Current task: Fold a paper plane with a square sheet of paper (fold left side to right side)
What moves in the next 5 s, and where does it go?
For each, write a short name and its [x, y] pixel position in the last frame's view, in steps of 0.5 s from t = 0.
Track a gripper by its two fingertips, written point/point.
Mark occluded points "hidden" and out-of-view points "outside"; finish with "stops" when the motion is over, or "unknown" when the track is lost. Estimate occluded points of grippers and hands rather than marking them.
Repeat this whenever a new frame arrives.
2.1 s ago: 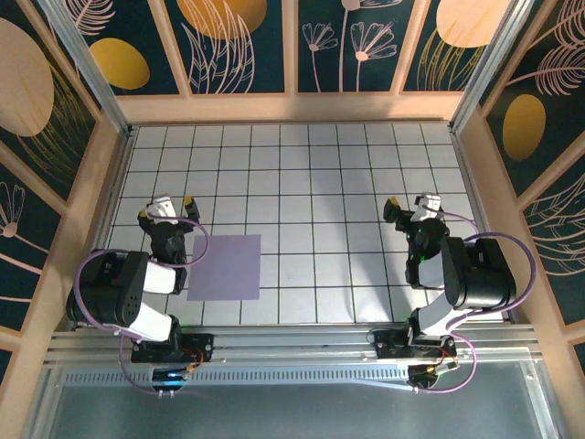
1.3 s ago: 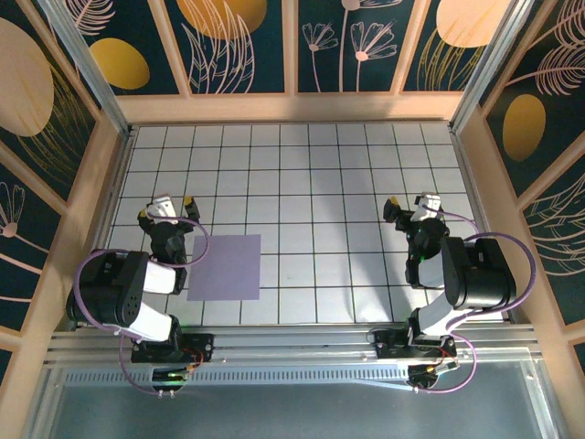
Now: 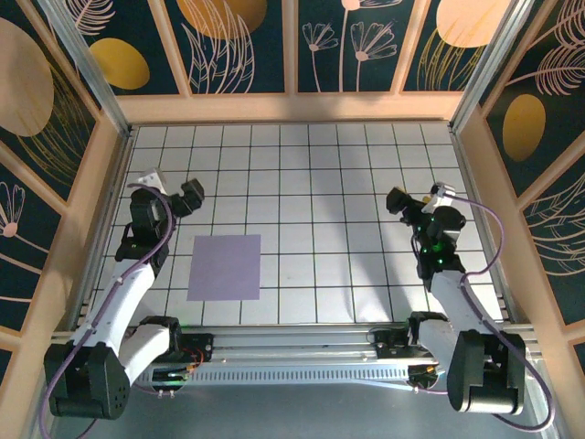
purple paper sheet: [225, 267] [225, 267] [243, 263] [266, 257] [285, 252] [289, 251] stops
robot's left gripper: [162, 194]/[192, 182] [226, 255]/[249, 245] [237, 265]/[260, 253] [262, 258]/[285, 246] [294, 254]/[316, 241] [296, 250]/[319, 237] [270, 231]/[292, 217] [257, 251]/[272, 240] [266, 262]/[278, 253] stops
robot's right gripper: [396, 189]/[422, 198] [375, 208]/[395, 220] [374, 208]/[394, 221] [376, 206]/[396, 218] [376, 207]/[397, 220] [378, 206]/[400, 218] [372, 200]/[397, 210] [331, 206]/[360, 207] [300, 221]/[328, 217] [296, 235]/[325, 229] [292, 240]/[320, 233]

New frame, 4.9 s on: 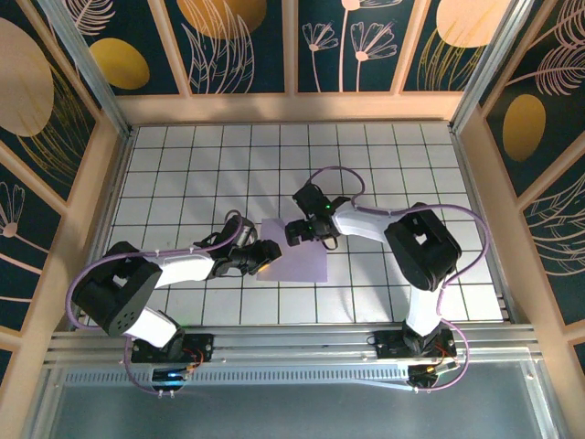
purple paper sheet: [292, 250] [292, 249] [292, 248] [295, 242] [298, 233] [300, 222] [300, 218] [298, 222] [296, 227] [292, 238] [289, 244]
robot's left gripper: [269, 263]/[279, 255] [269, 262]/[280, 255] [269, 262]/[280, 254] [253, 242]/[267, 230] [240, 226]/[254, 216] [256, 201]/[264, 203] [276, 200]/[279, 208] [277, 205]/[277, 205] [277, 217]/[277, 217] [271, 239]/[271, 239] [267, 243]/[273, 239]
robot's right gripper: [294, 238]/[321, 232] [290, 240]/[314, 234] [292, 243]/[311, 238] [298, 238]/[307, 237] [316, 211]/[321, 211] [312, 206]/[314, 206] [298, 205]/[298, 204] [302, 200]/[304, 199] [320, 192]/[332, 192] [325, 220]/[329, 221] [315, 243]/[317, 243]

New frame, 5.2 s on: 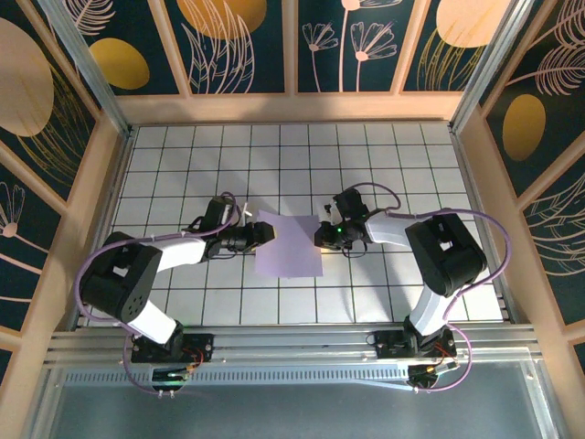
purple paper sheet: [289, 245] [293, 244] [298, 242] [298, 242] [299, 242] [299, 242] stops
robot's left gripper: [266, 241]/[275, 236] [277, 234]/[288, 229] [288, 236]/[298, 231] [291, 236]/[293, 235] [292, 235]/[292, 235] [292, 235]/[292, 235] [284, 230]/[291, 228] [276, 237]/[288, 233] [284, 242]/[295, 239] stops
robot's right gripper: [316, 244]/[318, 244] [315, 243]/[317, 244] [314, 243]/[315, 243] [314, 240]/[316, 240] [308, 233]/[317, 237] [298, 237]/[304, 239] [304, 237]/[304, 237] [312, 240]/[312, 240] [313, 241]/[313, 241] [313, 238]/[318, 240] [328, 225]/[337, 228]

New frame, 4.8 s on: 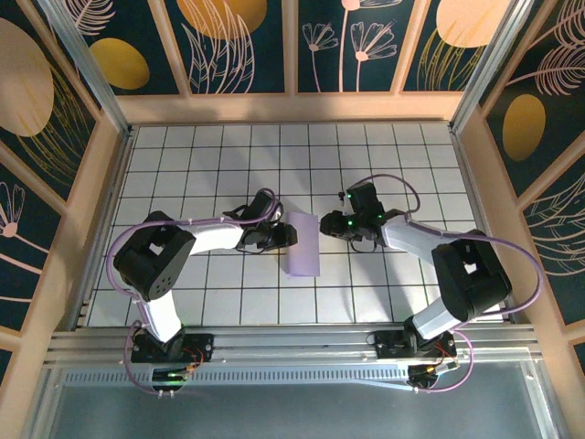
robot's right gripper: [322, 228]/[331, 230] [330, 228]/[339, 230] [331, 228]/[340, 231] [331, 228]/[340, 231] [330, 229]/[339, 231] [328, 230]/[337, 232] [324, 234]/[332, 236] [324, 234]/[332, 236] [322, 235]/[329, 237] [313, 244]/[313, 244] [312, 249]/[312, 249]

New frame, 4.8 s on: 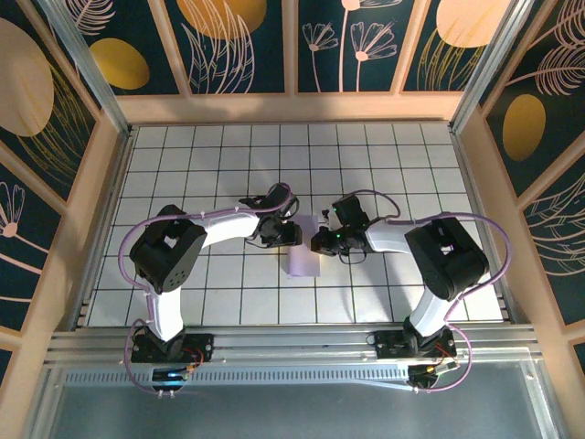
robot's left gripper: [284, 243]/[297, 242] [283, 242]/[299, 241] [293, 232]/[299, 232] [295, 246]/[296, 246] [292, 249]/[292, 249] [278, 249]/[278, 249] [294, 247]/[294, 247] stops
robot's right gripper: [311, 249]/[311, 249] [312, 250]/[312, 250] [312, 250]/[312, 250] [311, 249]/[311, 249] [311, 249]/[311, 249] [311, 249]/[311, 249] [311, 249]/[311, 249] [311, 248]/[311, 249] [307, 241]/[307, 241] [295, 234]/[295, 234] [295, 236]/[295, 236]

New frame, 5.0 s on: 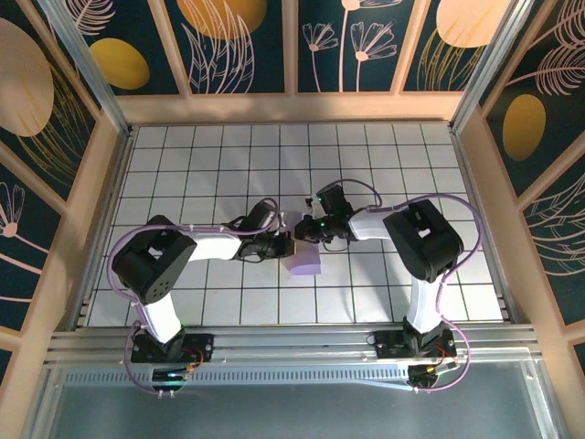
robot's left gripper: [293, 251]/[293, 251] [288, 263]/[288, 263] [294, 255]/[294, 255] [296, 262]/[296, 262] [292, 275]/[292, 275] [286, 256]/[286, 256] [292, 253]/[292, 253] [293, 253]/[293, 253] [293, 253]/[293, 253] [295, 249]/[295, 249] [297, 245]/[297, 245]
robot's right gripper: [295, 236]/[295, 236] [295, 236]/[296, 236] [295, 236]/[295, 237] [295, 236]/[296, 236] [296, 237]/[296, 237] [295, 237]/[295, 237] [295, 237]/[295, 237] [297, 235]/[298, 235] [302, 252]/[303, 252] [305, 262]/[305, 262] [305, 262]/[305, 262]

